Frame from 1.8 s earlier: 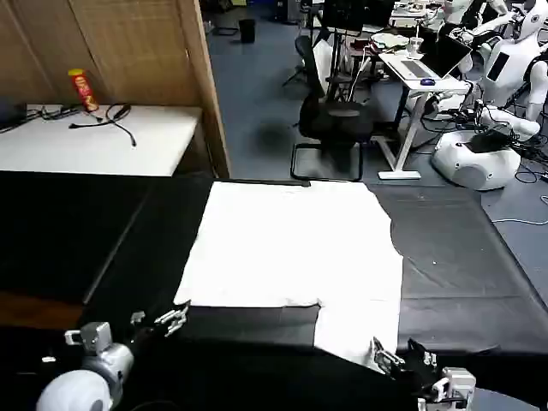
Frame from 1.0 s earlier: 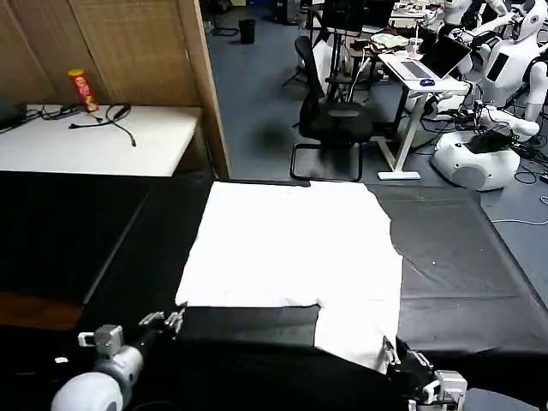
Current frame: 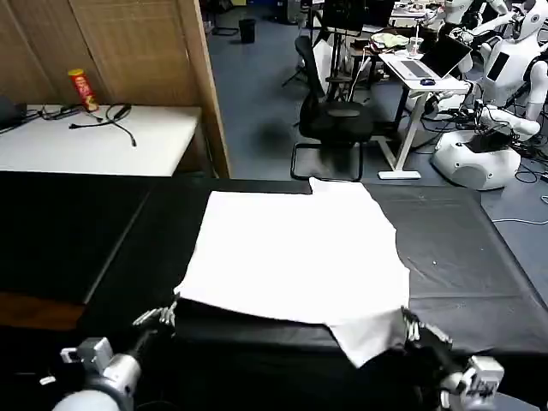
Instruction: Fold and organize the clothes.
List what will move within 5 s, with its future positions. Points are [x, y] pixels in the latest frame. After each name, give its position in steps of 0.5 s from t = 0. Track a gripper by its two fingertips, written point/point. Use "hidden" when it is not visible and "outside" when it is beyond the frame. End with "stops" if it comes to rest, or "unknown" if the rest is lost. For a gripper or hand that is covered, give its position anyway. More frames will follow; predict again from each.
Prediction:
white printed T-shirt: [301, 262] [298, 243] [298, 237] [298, 237] [298, 241] [298, 260] [299, 276] stops
robot's left gripper: [182, 290]/[182, 290] [189, 267]/[189, 267] [178, 249]/[204, 248] [175, 273]/[202, 274] [191, 281]/[191, 281] [178, 306]/[178, 306] [147, 335]/[180, 337] [165, 256]/[194, 256] [189, 210]/[213, 209] [198, 218]/[221, 218] [213, 219]/[213, 219]
robot's right gripper: [408, 286]/[408, 286] [397, 247]/[397, 247] [373, 245]/[399, 242] [377, 275]/[401, 270] [394, 284]/[396, 283] [409, 314]/[411, 314] [399, 331]/[433, 327] [388, 233]/[419, 229] [367, 197]/[392, 195] [359, 206]/[382, 204] [366, 209]/[367, 209]

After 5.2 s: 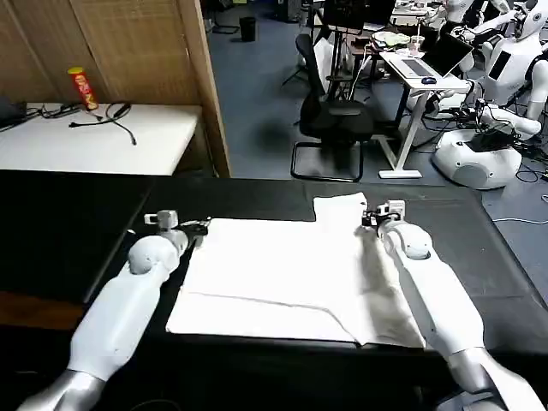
white printed T-shirt: [301, 279] [300, 277] [299, 291] [298, 296] [298, 298] [298, 298] [298, 298] [298, 296] [298, 290] stops
robot's left gripper: [214, 218]/[214, 218] [206, 213]/[206, 213] [194, 246]/[194, 246] [190, 272]/[190, 272] [177, 284]/[205, 291] [186, 255]/[212, 257] [207, 258]/[207, 258] [200, 255]/[200, 255] [184, 246]/[209, 246] [176, 259]/[203, 259] [197, 280]/[197, 280]
robot's right gripper: [366, 206]/[366, 206] [378, 205]/[378, 205] [391, 244]/[391, 244] [396, 273]/[396, 273] [382, 286]/[410, 278] [387, 247]/[415, 245] [389, 252]/[393, 252] [392, 250]/[392, 250] [380, 243]/[406, 243] [382, 237]/[411, 235] [379, 236]/[408, 234]

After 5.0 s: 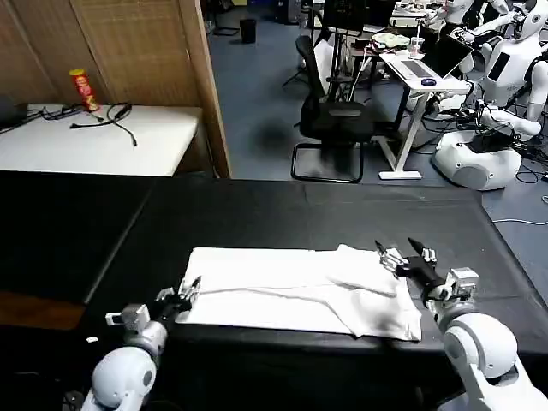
white printed T-shirt: [298, 290] [267, 288] [232, 284] [248, 285] [261, 286] [266, 287] [266, 287] [266, 287] [266, 287] [256, 284] [212, 269]
robot's left gripper: [197, 280]/[197, 280] [186, 278]/[186, 278] [126, 255]/[126, 255] [217, 265]/[217, 265] [293, 261]/[293, 261] [303, 269]/[330, 269] [228, 250]/[256, 251] [199, 254]/[227, 255] [206, 266]/[232, 265] [222, 270]/[222, 270] [175, 251]/[175, 251]
robot's right gripper: [379, 236]/[408, 234] [379, 232]/[408, 229] [376, 237]/[405, 234] [384, 244]/[414, 242] [383, 250]/[413, 248] [365, 249]/[394, 245] [298, 265]/[323, 252] [300, 255]/[324, 242] [343, 239]/[371, 235] [354, 235]/[383, 231] [360, 234]/[389, 231]

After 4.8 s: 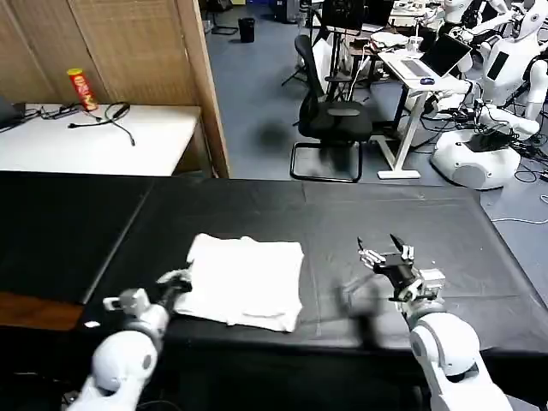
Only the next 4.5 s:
white printed T-shirt: [241, 281] [168, 250] [173, 260] [204, 273] [218, 271] [232, 269] [271, 267] stops
robot's left gripper: [208, 263]/[208, 263] [122, 220]/[122, 220] [188, 239]/[219, 246] [244, 245]/[274, 255] [214, 250]/[245, 258] [200, 258]/[231, 264] [197, 264]/[226, 268] [197, 271]/[226, 273] [186, 294]/[218, 296] [170, 326]/[204, 326]
robot's right gripper: [360, 233]/[389, 230] [354, 234]/[383, 231] [352, 244]/[381, 240] [312, 261]/[338, 257] [254, 265]/[272, 260] [263, 258]/[264, 258] [314, 257]/[337, 248] [336, 246]/[364, 231] [369, 285]/[402, 279] [378, 335]/[414, 334]

